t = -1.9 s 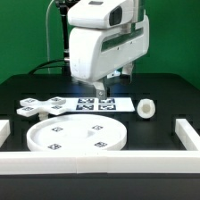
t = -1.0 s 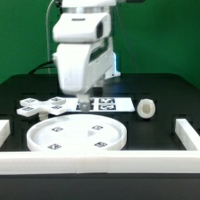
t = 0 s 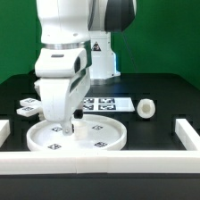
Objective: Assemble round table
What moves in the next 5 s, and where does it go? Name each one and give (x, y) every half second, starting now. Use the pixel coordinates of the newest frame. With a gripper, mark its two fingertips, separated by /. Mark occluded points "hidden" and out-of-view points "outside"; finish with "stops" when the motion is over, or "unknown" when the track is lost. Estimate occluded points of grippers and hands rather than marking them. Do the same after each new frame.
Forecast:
white round tabletop: (77, 135) (76, 135) (77, 135) (78, 135) (102, 137) (131, 136) stops
gripper: (69, 134)/(77, 120) (71, 139)/(79, 125) (73, 138)/(78, 129) (74, 138)/(79, 129) (103, 141)/(107, 131) (127, 140)/(132, 130) (129, 140)/(133, 131) (125, 137)/(133, 123) (126, 106)/(138, 96) (123, 107)/(135, 98) (123, 106)/(148, 100)

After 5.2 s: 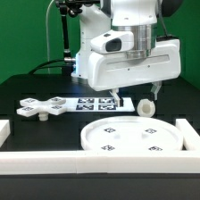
white cylindrical table leg: (146, 108) (146, 108) (146, 108) (146, 108) hidden hidden hidden hidden hidden (142, 86) (140, 86)
gripper: (123, 106)/(150, 101) (123, 105)/(153, 102) (125, 106)/(155, 104) (132, 107)/(161, 106) (132, 105)/(160, 105) (133, 109)/(161, 108) (132, 111)/(159, 111) (138, 112)/(154, 112) (137, 110)/(154, 109) (134, 88)/(152, 85) (130, 94)/(150, 89)

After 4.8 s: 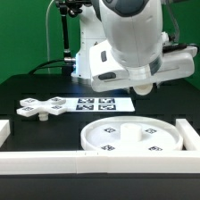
white cylindrical table leg: (143, 86) (136, 85) (130, 89) (126, 93) (130, 98) (130, 103) (131, 108) (129, 109) stops
gripper: (134, 91)/(153, 88) (127, 89)/(147, 83) (120, 93)/(141, 88) (114, 89)/(136, 87) (121, 94)/(142, 91) (121, 99)/(142, 96) (120, 105)/(141, 102) (120, 106)/(141, 103) (110, 103)/(144, 100) (108, 100)/(142, 95) (117, 103)/(150, 96)

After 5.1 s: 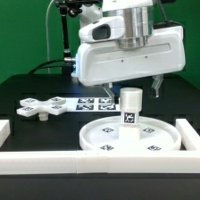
gripper: (117, 104)/(150, 98) (117, 103)/(142, 98) (120, 103)/(140, 99) (119, 102)/(141, 100) (121, 101)/(138, 102) (123, 101)/(136, 103) (131, 100)/(131, 104) (133, 100)/(126, 106) (136, 98)/(139, 106) (129, 100)/(145, 104) (123, 99)/(154, 98)

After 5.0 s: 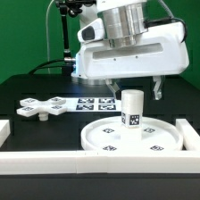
gripper: (123, 99)/(154, 98) (119, 103)/(153, 98) (119, 105)/(148, 97) (120, 106)/(142, 96) (128, 109)/(136, 99) (136, 109)/(130, 99) (136, 108)/(128, 101) (134, 107)/(129, 101) (125, 107)/(134, 101) (123, 107)/(136, 102) (121, 106)/(142, 104)

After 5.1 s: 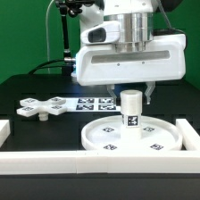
gripper: (121, 105)/(142, 104) (121, 105)/(141, 105) (125, 103)/(139, 106) (130, 103)/(136, 107) (134, 102)/(136, 109) (132, 100)/(148, 107) (124, 103)/(150, 105) (122, 105)/(156, 102) (119, 108)/(152, 102) (125, 108)/(149, 100) (127, 109)/(141, 101)

